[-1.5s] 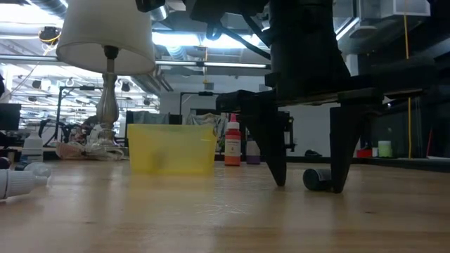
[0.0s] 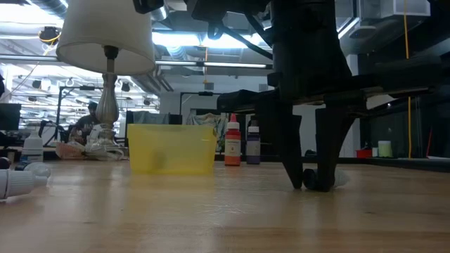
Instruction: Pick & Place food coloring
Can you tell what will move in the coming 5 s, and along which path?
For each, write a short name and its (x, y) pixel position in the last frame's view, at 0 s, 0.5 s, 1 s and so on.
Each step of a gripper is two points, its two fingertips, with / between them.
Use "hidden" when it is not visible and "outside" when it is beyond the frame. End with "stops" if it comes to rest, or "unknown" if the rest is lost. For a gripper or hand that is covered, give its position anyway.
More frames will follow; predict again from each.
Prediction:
black food coloring bottle with white cap: (324, 179) (324, 179) (321, 178) (312, 177) (303, 178) (309, 179) (323, 180) (327, 180) (323, 181) (317, 182) (305, 180)
robot's right gripper: (300, 176)/(324, 178) (302, 176)/(326, 178) (295, 176)/(319, 179) (285, 171)/(307, 175) (272, 170)/(295, 174) (284, 171)/(310, 175) (291, 171)/(318, 176) (308, 173)/(338, 177) (315, 174)/(348, 178) (290, 171)/(321, 177) (286, 171)/(318, 176)

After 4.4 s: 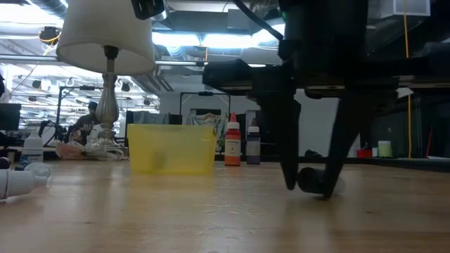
black food coloring bottle with white cap: (320, 182) (304, 180) (309, 181) (353, 184) (397, 188) (418, 190) (423, 191) stops
robot's right gripper: (291, 172)/(322, 177) (283, 171)/(315, 176) (286, 171)/(318, 176) (310, 176)/(339, 179) (319, 176)/(320, 176) (326, 88)/(334, 88) (344, 66)/(385, 62) (336, 74)/(314, 84) (361, 69)/(311, 81) outside (402, 20)/(344, 19)

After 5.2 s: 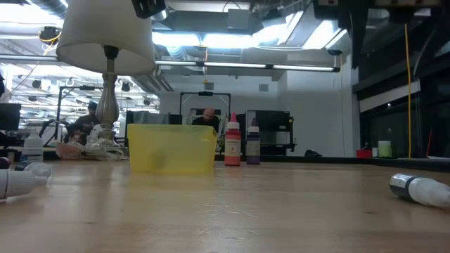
black food coloring bottle with white cap: (422, 191) (422, 191) (422, 191) (415, 191) (407, 191) (407, 190) (409, 190) (409, 190) (407, 190) (400, 189) (369, 183)
robot's right gripper: (420, 58)/(357, 53) (441, 106)/(365, 94) outside/(375, 138) (445, 175)/(366, 155) (427, 182)/(363, 165) (413, 179)/(367, 166) (419, 176)/(371, 163) (432, 173)/(381, 159) (432, 187)/(380, 172) (414, 185)/(376, 176) (369, 169)/(348, 164)

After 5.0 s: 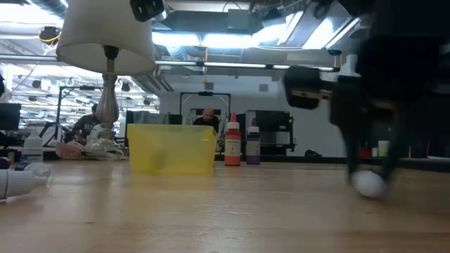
black food coloring bottle with white cap: (369, 183) hidden hidden hidden hidden hidden hidden hidden hidden (191, 82) (181, 139)
robot's left gripper: outside outside outside outside outside outside outside outside outside (185, 75)/(185, 74) (186, 127)/(186, 127)
robot's right gripper: (369, 169)/(348, 164) (236, 6)/(231, 11) outside outside outside outside outside outside outside outside outside

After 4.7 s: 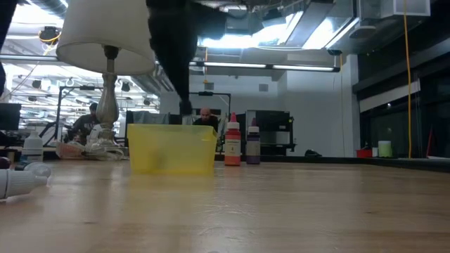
black food coloring bottle with white cap: (186, 116) (178, 154) (170, 160) stops
robot's left gripper: (184, 101)/(184, 100) (178, 140)/(177, 141) (171, 148)/(170, 148) (181, 122)/(180, 120) (210, 7)/outside outside outside outside stops

